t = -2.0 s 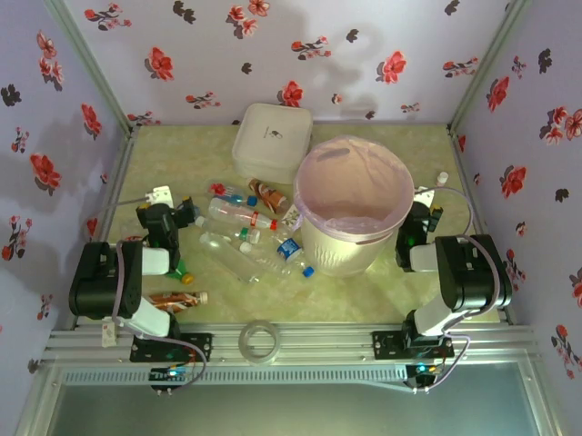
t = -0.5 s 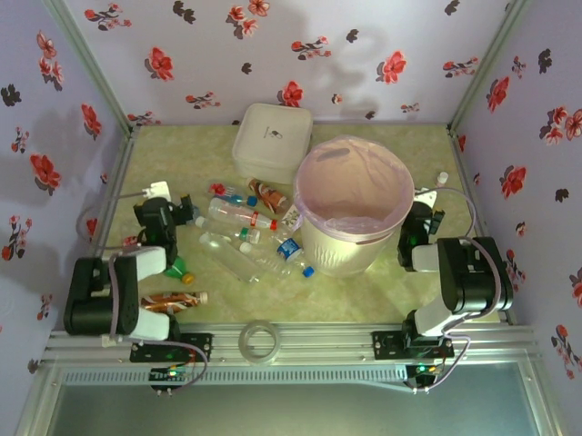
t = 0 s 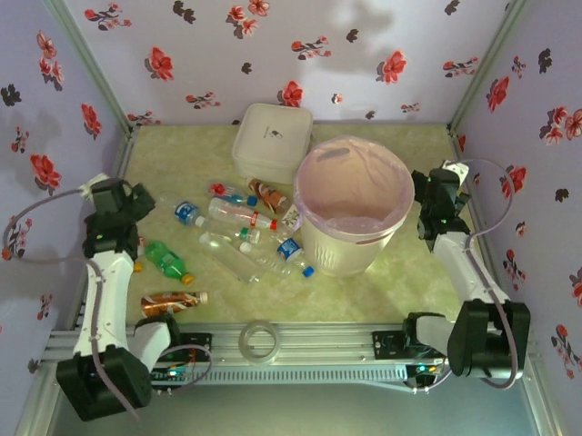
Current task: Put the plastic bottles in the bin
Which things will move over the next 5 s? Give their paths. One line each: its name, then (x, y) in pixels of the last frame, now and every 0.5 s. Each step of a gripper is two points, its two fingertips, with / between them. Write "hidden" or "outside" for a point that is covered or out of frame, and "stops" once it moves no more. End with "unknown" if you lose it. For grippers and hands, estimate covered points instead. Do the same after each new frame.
clear bottle with red label and yellow cap: (131, 240) (129, 241) (127, 241) (125, 237) (119, 215) (203, 160) (249, 148) (256, 148) (268, 131) (289, 138) (316, 165)
robot's left gripper: (104, 215)/(136, 193) (114, 270)/(134, 242) (122, 265)/(140, 240) (122, 255)/(136, 237) (116, 232)/(131, 215) (192, 158)/(211, 153) (248, 152)/(264, 154) (253, 151)/(268, 154) (244, 151)/(269, 156) (182, 206)/(215, 196) (158, 263)/(187, 243)
robot's right gripper: (422, 177)/(454, 192) (421, 191)/(453, 209) (419, 186)/(450, 204) (424, 182)/(458, 200) (432, 160)/(467, 177) (342, 131)/(368, 132) (264, 133)/(290, 132) (254, 129)/(271, 131) (257, 126)/(271, 127) (304, 97)/(322, 95) (344, 136)/(365, 130)

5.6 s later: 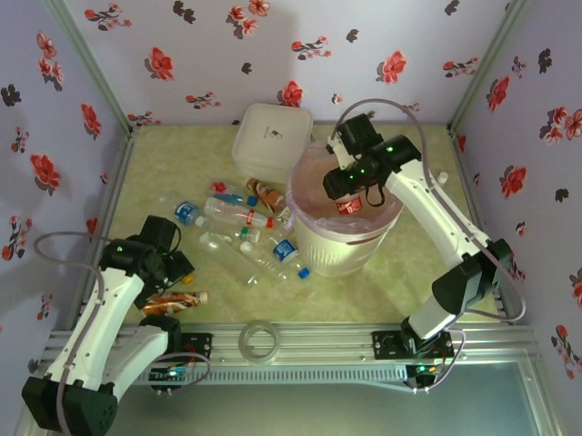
green bottle: (167, 261) (167, 261) (167, 261) hidden hidden (172, 260) (177, 257) (182, 245) (188, 214) (204, 188) (245, 174)
robot's left gripper: (149, 295)/(181, 272) (155, 303)/(184, 277) (167, 301)/(192, 275) (166, 306)/(192, 280) (167, 288)/(194, 265) (159, 268)/(187, 248) (166, 261)/(190, 245) (173, 265)/(192, 251) (166, 232)/(181, 221) (205, 190)/(218, 183) (249, 174)/(260, 177)
robot's right gripper: (332, 189)/(351, 181) (328, 205)/(347, 198) (325, 200)/(351, 191) (326, 193)/(353, 184) (328, 192)/(355, 184) (330, 195)/(357, 187) (335, 194)/(362, 186) (339, 183)/(367, 176) (339, 170)/(367, 165) (283, 144)/(312, 135) (239, 143)/(269, 134)

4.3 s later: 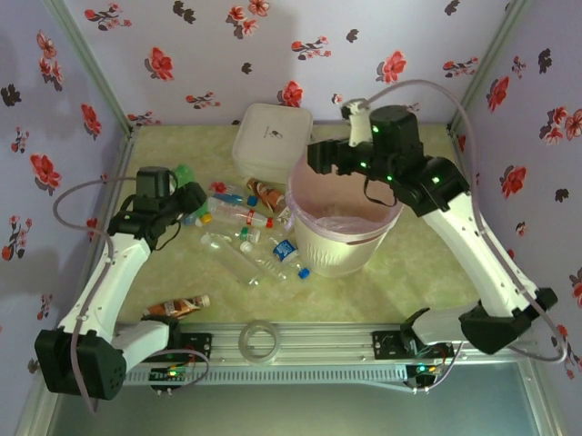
green bottle: (191, 193) (231, 178) (255, 168) (254, 162) (273, 159) (322, 158) (344, 178) (343, 205) (342, 215) (345, 213) (347, 211)
robot's left gripper: (186, 203)/(200, 193) (243, 176)/(254, 177) (249, 171)/(260, 175) (249, 171)/(259, 175) (225, 189)/(252, 186) (187, 268)/(208, 240) (185, 293)/(199, 262) (188, 303)/(199, 273) (191, 312)/(201, 281) (193, 316)/(201, 287) (189, 316)/(194, 295)
robot's right gripper: (310, 149)/(338, 143) (246, 146)/(275, 135) (236, 144)/(265, 138) (238, 146)/(257, 142) (251, 112)/(270, 109) (311, 110)/(333, 106) (329, 161)/(349, 156) (329, 194)/(348, 189) (324, 202)/(350, 196) (327, 200)/(354, 194) (333, 194)/(361, 188)

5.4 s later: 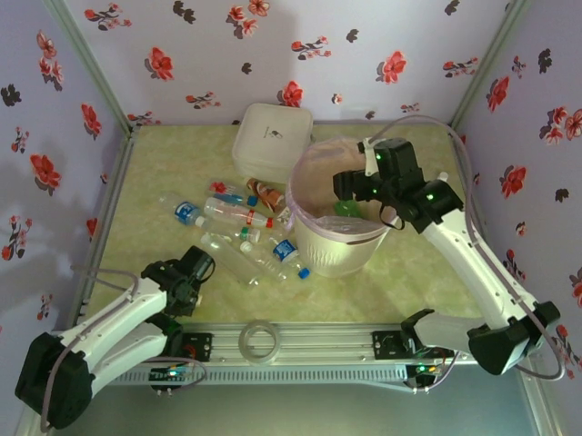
brown coffee bottle: (170, 296) (171, 254) (177, 210) (229, 167) (257, 164) (267, 163) (273, 147) (298, 129) (337, 138) (346, 179) (336, 203)
robot's left gripper: (185, 306)/(189, 291) (179, 290)/(183, 278) (188, 225)/(197, 217) (237, 187)/(247, 186) (263, 186)/(271, 188) (267, 186)/(275, 188) (261, 181)/(283, 188) (241, 193)/(266, 194) (210, 228)/(235, 211) (198, 246)/(221, 223) (198, 261)/(221, 237)
robot's right gripper: (340, 179)/(369, 175) (345, 176)/(375, 174) (335, 164)/(364, 160) (281, 155)/(304, 150) (255, 151)/(275, 150) (254, 150)/(266, 150) (256, 145)/(267, 144) (288, 106)/(301, 104) (340, 120)/(358, 115) (331, 179)/(346, 173) (325, 206)/(339, 201)

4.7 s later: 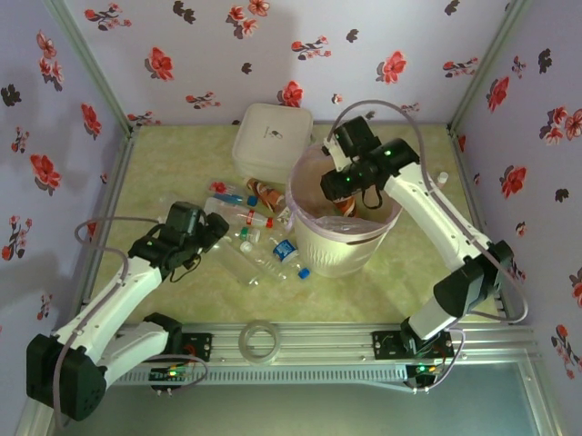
brown coffee bottle: (342, 195) (332, 208) (325, 214) stops
tall clear bottle with white cap: (232, 259) (232, 259) (232, 259) (232, 259) (233, 259) (236, 260) (222, 264) (205, 253) (206, 221) (234, 189) (255, 184)
robot's left gripper: (198, 250)/(221, 226) (200, 263)/(223, 238) (208, 275)/(230, 250) (226, 274)/(249, 251) (236, 276)/(256, 254) (239, 279)/(254, 259) (230, 282)/(242, 265) (212, 273)/(222, 257) (207, 234)/(218, 221) (242, 211)/(255, 206) (266, 205)/(278, 206)
robot's right gripper: (329, 189)/(344, 183) (323, 206)/(337, 202) (317, 204)/(339, 199) (328, 194)/(357, 188) (344, 163)/(375, 160) (346, 157)/(378, 154) (345, 156)/(377, 153) (348, 160)/(378, 159) (336, 165)/(363, 165) (295, 176)/(322, 170) (268, 161)/(294, 153)

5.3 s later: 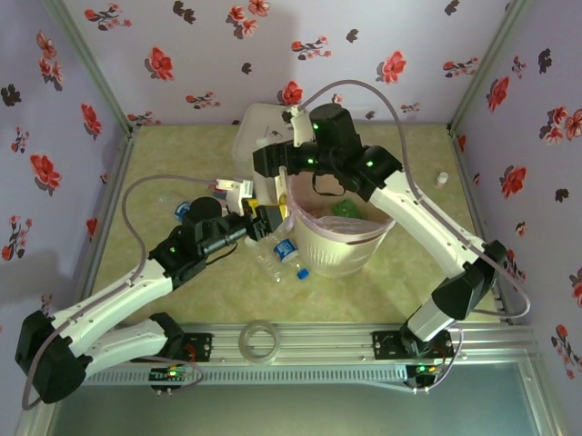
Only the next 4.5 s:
tall clear bottle with white cap: (268, 181) (269, 180) (268, 175) (267, 140) (312, 131) (332, 168) (337, 201) (334, 209) (332, 214) (332, 218)
robot's left gripper: (272, 202)/(284, 206) (272, 201)/(284, 205) (261, 196)/(284, 204) (243, 206)/(267, 208) (227, 222)/(249, 210) (208, 236)/(226, 216) (201, 240)/(217, 218) (196, 245)/(212, 221) (192, 253)/(208, 227) (183, 251)/(198, 224)
robot's right gripper: (254, 159)/(279, 151) (252, 163)/(268, 158) (251, 159)/(266, 154) (246, 113)/(263, 106) (302, 105)/(322, 99) (319, 158)/(338, 152) (321, 194)/(339, 188) (317, 206)/(334, 201) (315, 208)/(335, 202) (320, 199)/(345, 191)

